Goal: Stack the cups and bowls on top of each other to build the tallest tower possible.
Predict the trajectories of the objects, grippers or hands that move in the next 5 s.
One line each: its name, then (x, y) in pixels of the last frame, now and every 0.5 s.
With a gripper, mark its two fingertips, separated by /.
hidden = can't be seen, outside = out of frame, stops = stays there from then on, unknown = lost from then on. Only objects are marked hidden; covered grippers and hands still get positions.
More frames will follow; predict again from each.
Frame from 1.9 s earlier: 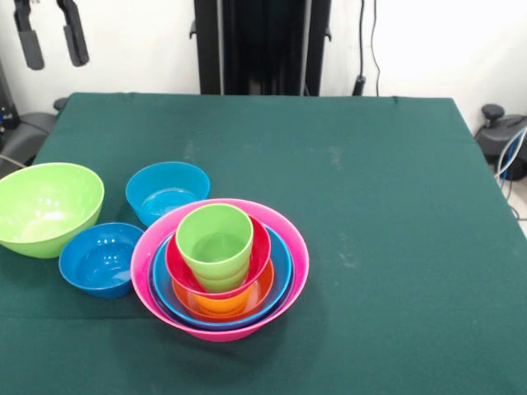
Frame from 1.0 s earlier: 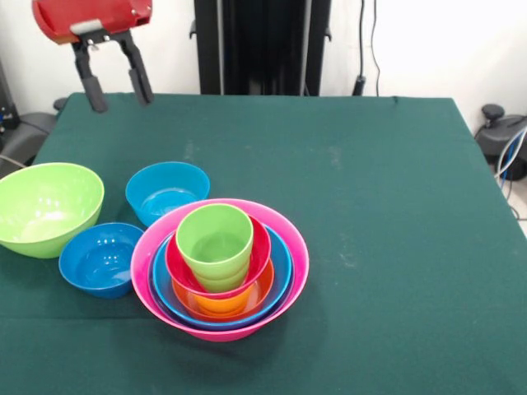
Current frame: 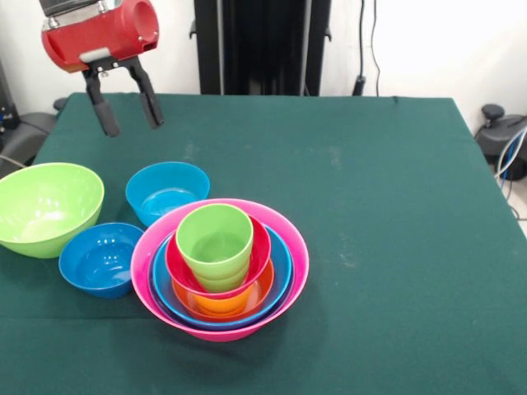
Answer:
gripper: (152, 123)/(120, 130) (115, 134)/(82, 140) (91, 170)/(58, 175) (97, 204)/(62, 210) (97, 227)/(62, 235) (98, 244)/(64, 252) (90, 265)/(57, 272) (75, 290)/(42, 298) (83, 298)/(51, 307) (95, 292)/(63, 301) (120, 271)/(89, 284)

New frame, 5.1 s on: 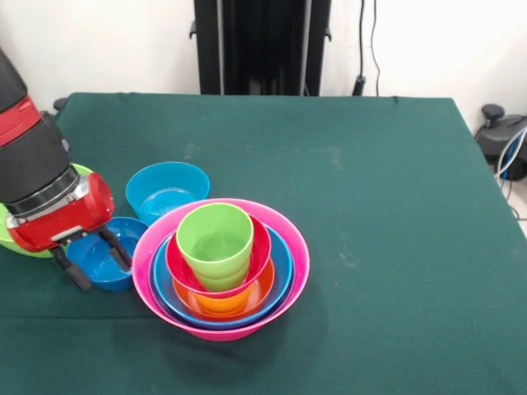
gripper: (124, 269)/(93, 283) (125, 278)/(93, 294) (130, 292)/(99, 307) (128, 289)/(96, 305) (99, 274)/(65, 292) (57, 273)/(19, 291) (58, 276)/(21, 294) (66, 271)/(29, 290) (101, 264)/(68, 283) (121, 257)/(89, 277) (124, 255)/(93, 276)

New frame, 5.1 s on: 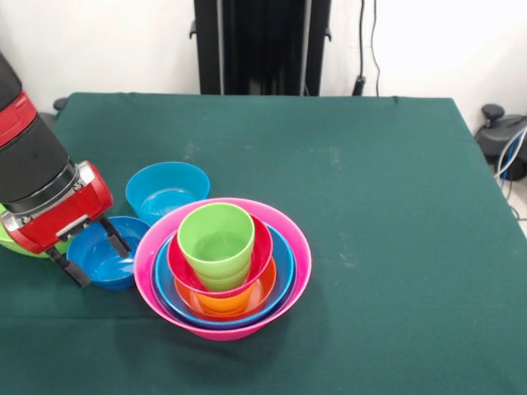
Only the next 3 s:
small dark blue bowl: (110, 253) (110, 253) (111, 253) (115, 250) (126, 245) (144, 241) (144, 242)
gripper: (124, 255)/(93, 276) (125, 255)/(96, 278) (128, 257)/(99, 279) (140, 261)/(113, 283) (140, 265)/(120, 282) (126, 273)/(126, 273) (125, 274)/(125, 274)

